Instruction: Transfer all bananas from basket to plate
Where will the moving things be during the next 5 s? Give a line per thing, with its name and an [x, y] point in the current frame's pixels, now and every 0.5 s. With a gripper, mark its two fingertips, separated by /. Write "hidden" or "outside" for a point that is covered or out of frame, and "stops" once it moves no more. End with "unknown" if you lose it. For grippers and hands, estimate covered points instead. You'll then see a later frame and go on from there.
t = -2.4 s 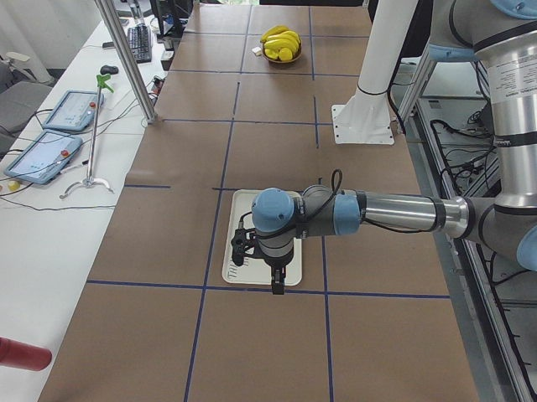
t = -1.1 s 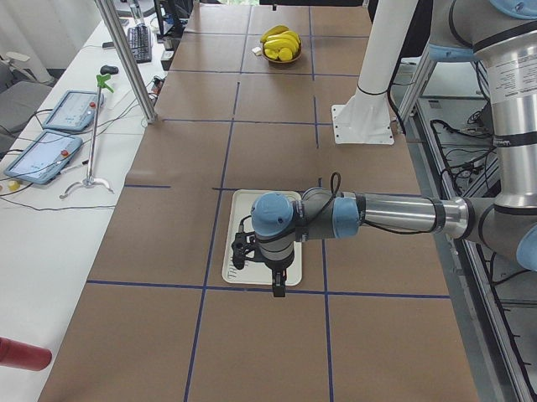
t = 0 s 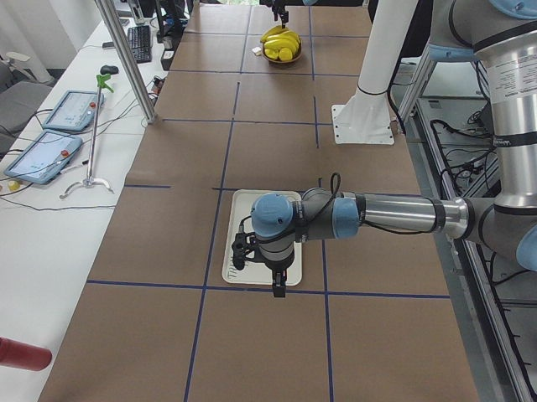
yellow banana: [274, 32] [274, 32] [274, 32] [272, 28] [268, 20] [264, 12] [255, 15] [253, 36] [253, 58] [262, 74] [267, 83]
robot's left gripper: [281, 291]/[282, 260] [281, 292]/[282, 261] [281, 292]/[282, 261] [281, 292]/[282, 261] [281, 291]/[282, 260] [274, 282]/[277, 252] [237, 259]/[247, 231] [231, 228]/[239, 202] [235, 180]/[240, 157] [240, 135]/[242, 112] [251, 106]/[250, 84]
robot's right gripper: [284, 33]/[278, 26] [285, 35]/[279, 29] [285, 36]/[280, 30] [284, 36]/[280, 32] [282, 28]/[279, 25] [275, 19]/[273, 16] [265, 23]/[263, 22] [260, 44]/[259, 43] [266, 66]/[266, 65] [278, 84]/[277, 85] [282, 93]/[280, 94]

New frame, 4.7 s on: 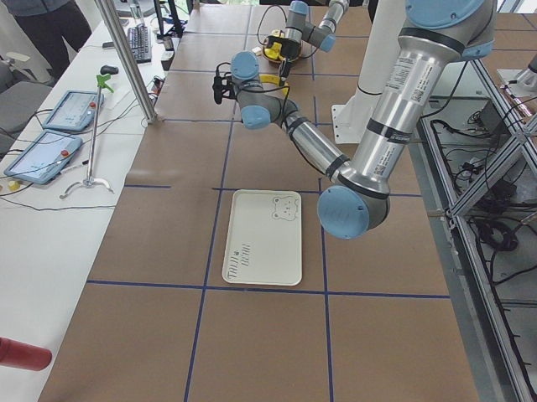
yellow banana: [267, 81] [267, 84] [267, 86] [267, 87] [267, 87] [264, 101] [258, 127] [252, 153] [251, 201] [250, 243] [250, 263]
robot's left gripper: [246, 117]/[246, 95] [255, 100]/[254, 79] [259, 100]/[257, 79] [259, 99]/[257, 81] [258, 94]/[257, 87] [258, 94]/[257, 87] [251, 107]/[249, 100] [237, 152]/[234, 145] [238, 207]/[234, 200] [235, 259]/[232, 251] [236, 271]/[233, 262]
robot's right gripper: [281, 90]/[280, 91] [281, 96]/[279, 97] [280, 97]/[279, 98] [280, 96]/[279, 98] [280, 96]/[279, 98] [279, 92]/[278, 96] [275, 88]/[275, 91] [266, 76]/[268, 76] [266, 68]/[268, 63] [270, 55]/[268, 47] [271, 53]/[268, 44]

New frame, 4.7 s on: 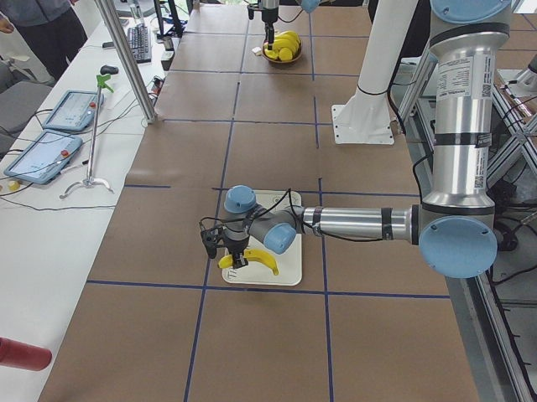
yellow banana: [280, 45] [280, 45] [280, 45] [280, 45] [280, 45] [280, 45] [280, 45] [281, 44] [280, 44] [274, 49] [269, 53]
robot's left gripper: [236, 268]/[232, 260] [237, 272]/[234, 262] [240, 260]/[235, 243] [239, 239]/[234, 215] [239, 237]/[234, 213] [240, 238]/[235, 215] [240, 238]/[235, 214] [240, 238]/[235, 214] [240, 237]/[235, 214] [239, 220]/[236, 197] [231, 177]/[229, 154]
robot's right gripper: [271, 53]/[268, 44] [271, 52]/[268, 44] [272, 51]/[270, 42] [283, 44]/[279, 35] [288, 46]/[284, 38] [288, 49]/[284, 42] [286, 51]/[283, 44] [284, 53]/[282, 48] [283, 46]/[282, 42] [277, 40]/[275, 37] [269, 51]/[267, 49]

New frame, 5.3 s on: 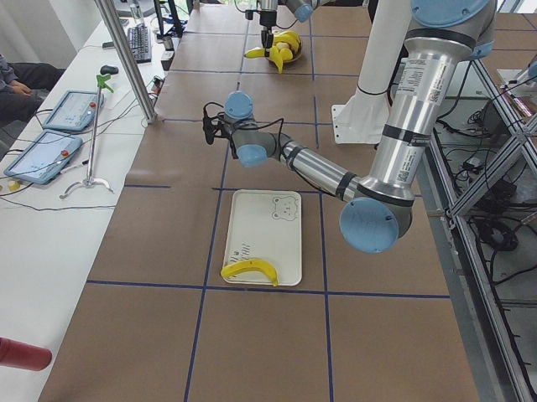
yellow banana: [265, 55] [269, 73] hidden hidden hidden hidden [272, 90] [272, 90] [272, 91] [269, 98] [259, 116]
robot's left gripper: [236, 150]/[232, 128] [246, 118]/[239, 97] [255, 102]/[248, 82] [261, 96]/[254, 75] [264, 97]/[257, 78] [265, 99]/[260, 82] [266, 98]/[261, 83] [265, 95]/[262, 87] [265, 95]/[262, 87] [264, 99]/[261, 91] [251, 115]/[247, 108]
robot's right gripper: [267, 62]/[266, 60] [271, 76]/[269, 75] [276, 87]/[274, 87] [276, 91]/[274, 91] [276, 93]/[274, 92] [276, 93]/[274, 92] [276, 95]/[274, 94] [276, 95]/[274, 94] [276, 94]/[274, 93] [278, 90]/[274, 89] [281, 76]/[278, 76]

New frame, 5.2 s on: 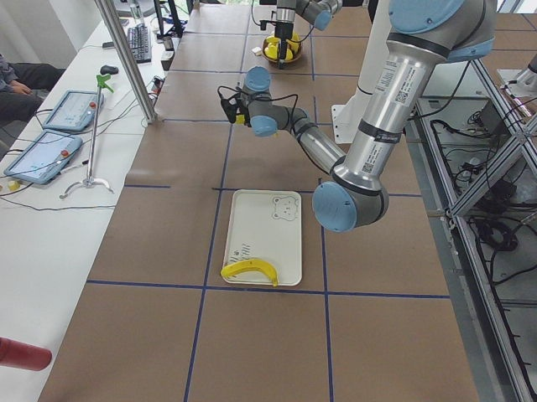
yellow banana: [256, 122] [258, 161] [260, 201] [262, 235] [258, 243] [255, 251] stops
robot's left gripper: [246, 124]/[242, 117] [242, 160]/[236, 153] [249, 208]/[245, 200] [248, 242]/[245, 234] [241, 256]/[236, 242] [237, 241]/[231, 218] [231, 220]/[226, 196] [233, 214]/[228, 190] stops
robot's right gripper: [281, 72]/[279, 70] [275, 64]/[276, 58] [276, 49]/[275, 41] [278, 43]/[276, 34] [278, 42]/[275, 34] [280, 40]/[277, 32] [290, 33]/[286, 24] [291, 33]/[289, 24] [287, 36]/[288, 29] [288, 42]/[290, 34] [290, 47]/[291, 40]

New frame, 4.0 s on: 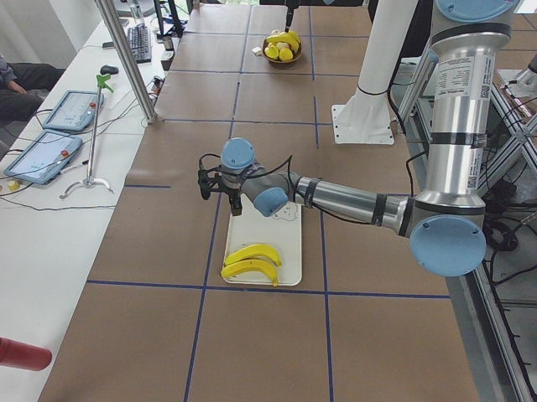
yellow banana: [283, 39] [283, 40] [283, 41] [283, 41] [283, 42] [282, 41] [281, 38] [280, 35] [278, 29] [276, 24] [270, 37]
robot's left gripper: [234, 212]/[230, 188] [234, 212]/[230, 188] [234, 212]/[230, 188] [234, 213]/[230, 189] [235, 213]/[231, 190] [236, 213]/[232, 189] [236, 213]/[232, 189] [236, 212]/[232, 189] [237, 210]/[233, 186] [239, 205]/[235, 182] [240, 201]/[236, 178]
robot's right gripper: [287, 36]/[288, 29] [288, 43]/[290, 35] [290, 48]/[292, 40] [291, 51]/[292, 43] [291, 51]/[292, 43] [290, 50]/[292, 44] [291, 48]/[291, 45] [288, 41]/[289, 38] [285, 31]/[286, 29] [284, 28]/[285, 26] [277, 32]/[278, 29]

